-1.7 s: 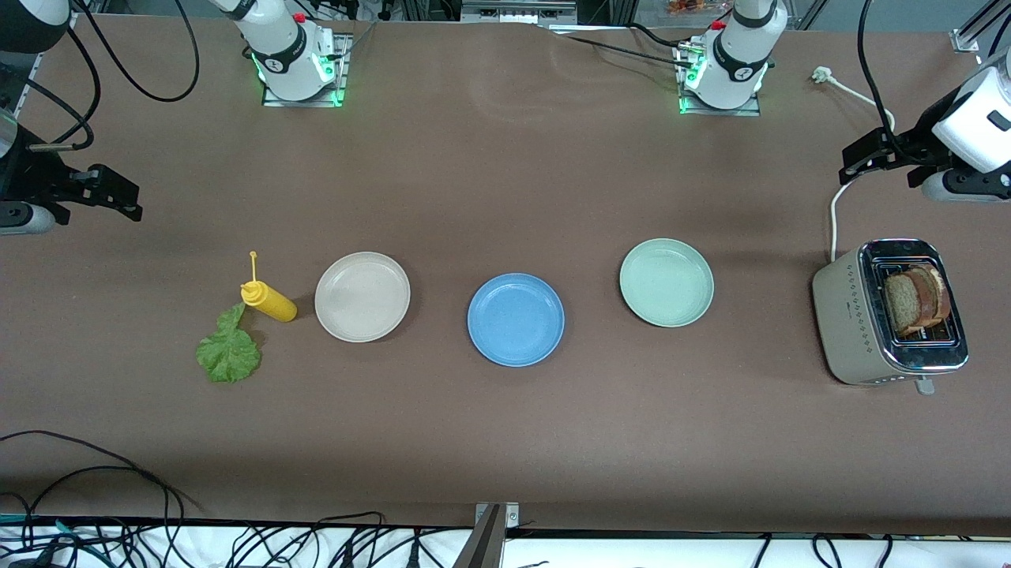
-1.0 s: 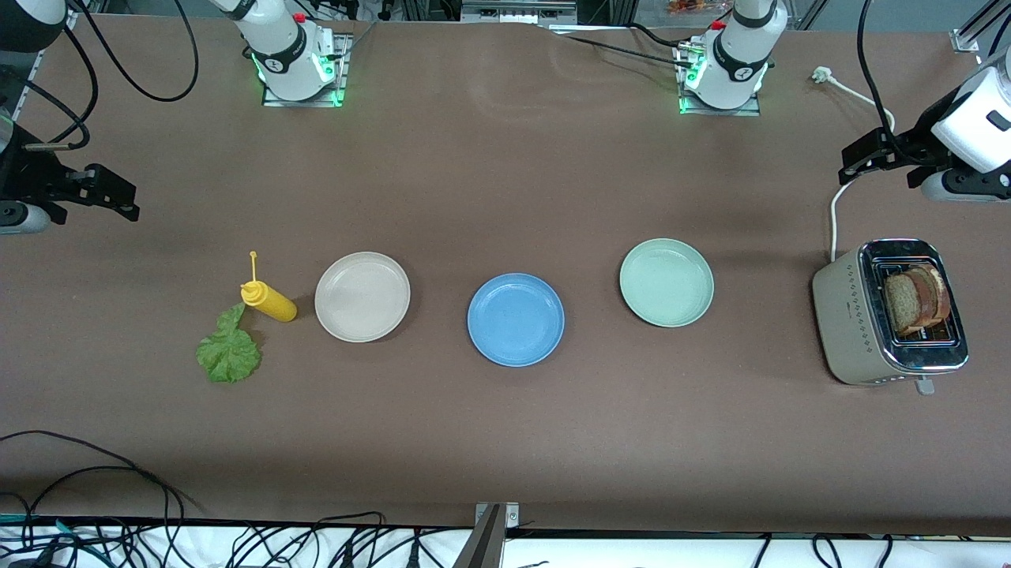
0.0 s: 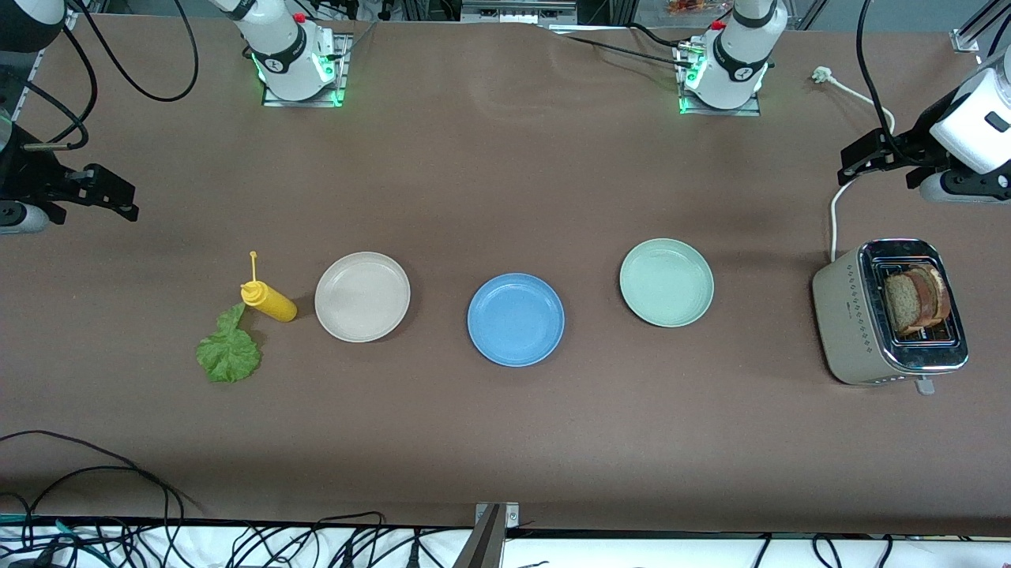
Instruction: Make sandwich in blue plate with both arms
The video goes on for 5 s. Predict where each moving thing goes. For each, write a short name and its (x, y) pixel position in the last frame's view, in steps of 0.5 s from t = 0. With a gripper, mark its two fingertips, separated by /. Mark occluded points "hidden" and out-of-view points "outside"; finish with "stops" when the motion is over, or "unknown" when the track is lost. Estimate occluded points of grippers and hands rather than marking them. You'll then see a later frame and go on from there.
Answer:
robot's left gripper: (842, 178)/(905, 181) (841, 180)/(904, 183) (846, 210)/(907, 211) (861, 246)/(920, 243) (887, 272)/(944, 266) (905, 296)/(962, 288) (903, 310)/(959, 303) (906, 315)/(963, 308) (897, 324)/(951, 317) stops

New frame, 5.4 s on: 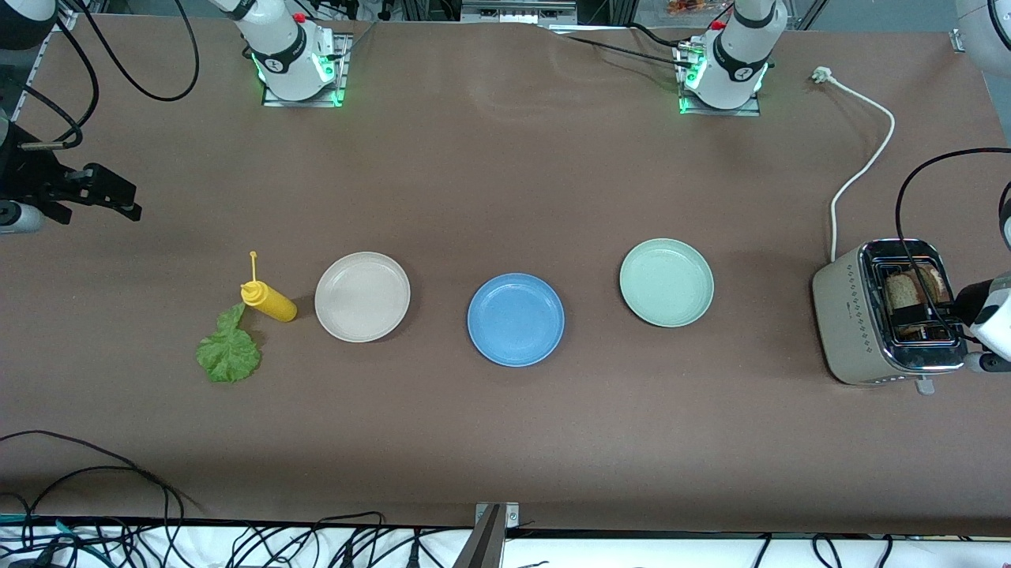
slice of toast: (899, 303) (895, 303) (893, 302) (895, 300) (905, 302) (924, 304) (934, 314) (910, 320) (831, 321) (737, 319) (644, 325)
robot's left gripper: (895, 321)/(946, 319) (893, 316)/(923, 315) (886, 300)/(905, 299) (895, 290)/(901, 290) (913, 290)/(918, 290) (935, 294)/(941, 293) (953, 297)/(959, 297) (932, 301)/(938, 301) (841, 305)/(846, 305) (737, 295)/(742, 296) (651, 308)/(656, 308)
robot's right gripper: (71, 218)/(135, 215) (63, 210)/(126, 209) (70, 200)/(132, 199) stops

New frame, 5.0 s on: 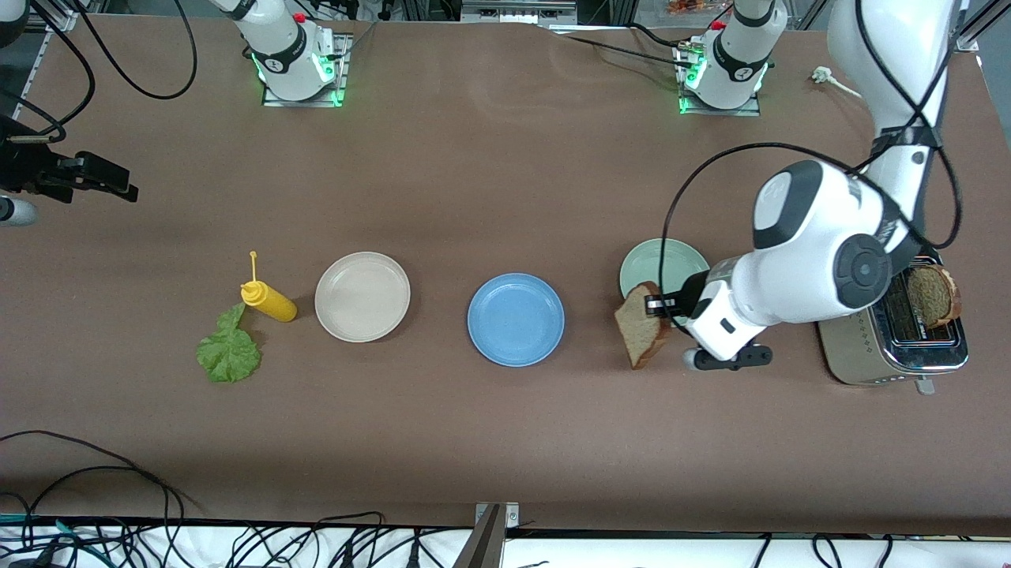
slice of toast: (641, 325) (584, 332) (535, 331) (510, 322) (502, 316) (502, 317) (508, 317) (518, 320) stops
robot's left gripper: (649, 308)/(654, 308) (589, 318)/(593, 317) (539, 317)/(543, 316) (513, 309)/(517, 308) (504, 300)/(508, 300) (500, 303)/(515, 303) (495, 309)/(534, 309) (515, 311)/(556, 311) (565, 311)/(611, 311) (624, 310)/(674, 307) (680, 296)/(734, 290)

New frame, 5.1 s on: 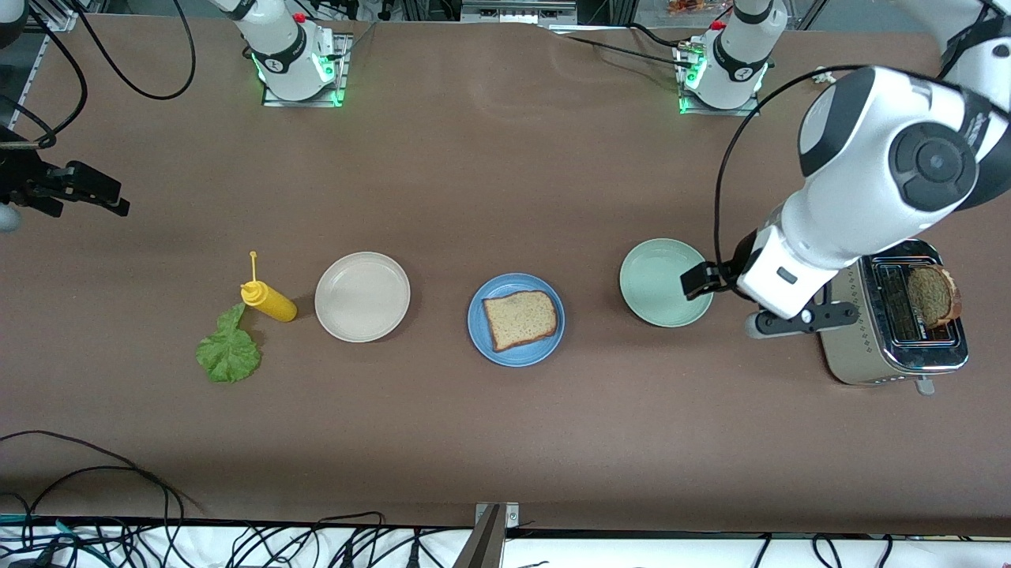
robot's left gripper: (689, 291)/(745, 286) (742, 272)/(802, 266) (812, 261)/(876, 256) (838, 248)/(902, 244) (843, 222)/(906, 217) (839, 215)/(901, 210) stops
robot's right gripper: (62, 211)/(123, 210) (78, 224)/(137, 222) (90, 253)/(148, 247) (110, 286)/(162, 278) (111, 290)/(162, 282) (125, 307)/(176, 298) (152, 339)/(200, 330) (183, 355)/(226, 346) (197, 356)/(238, 346) (209, 355)/(239, 347) (227, 342)/(235, 340)

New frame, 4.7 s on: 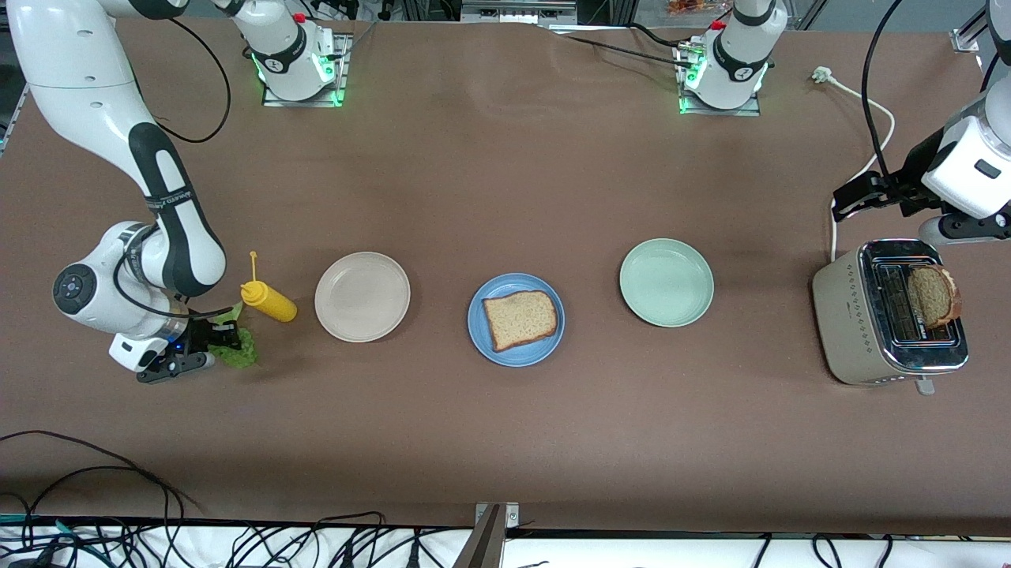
green lettuce leaf: (231, 341) (223, 329) (209, 314) (199, 299) (252, 283) (325, 278) (399, 278) (455, 289) (506, 305) (525, 312) (523, 321)
robot's right gripper: (221, 350)/(236, 346) (222, 338)/(227, 337) (207, 325)/(211, 324) (194, 307)/(198, 305) (235, 288)/(240, 287) (318, 273)/(323, 272) (388, 274)/(393, 274) (460, 278)/(465, 280) (496, 300)/(500, 301) (517, 304)/(521, 306) (513, 322)/(517, 323)

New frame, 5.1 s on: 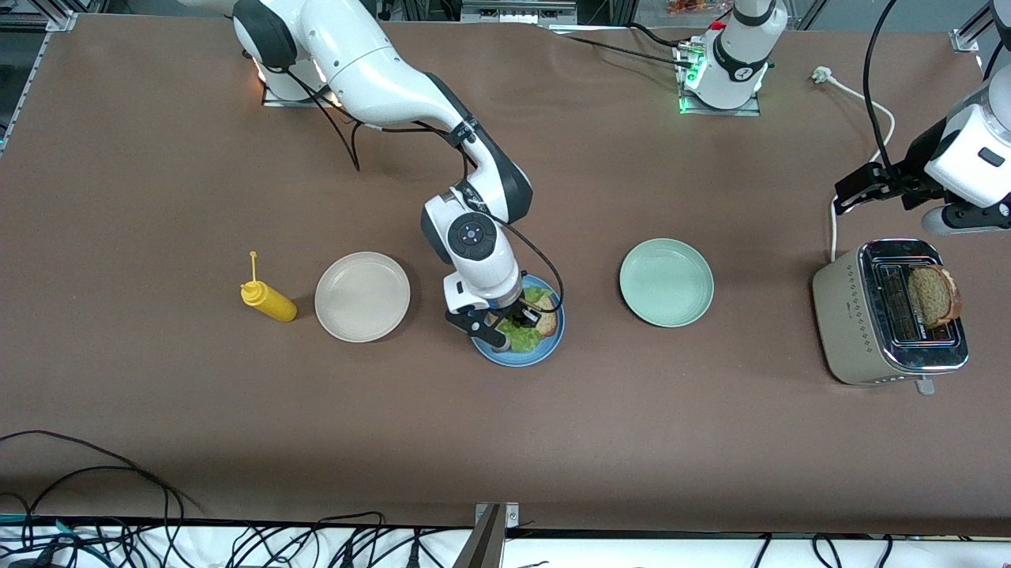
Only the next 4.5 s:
robot's right gripper: (513, 321)/(518, 324) (499, 321)/(521, 332) (489, 311)/(529, 329) (437, 318)/(482, 330) (359, 316)/(410, 320) (269, 309)/(322, 303) (209, 300)/(263, 289) (162, 269)/(219, 259) (143, 254)/(200, 245) (144, 254)/(201, 245)

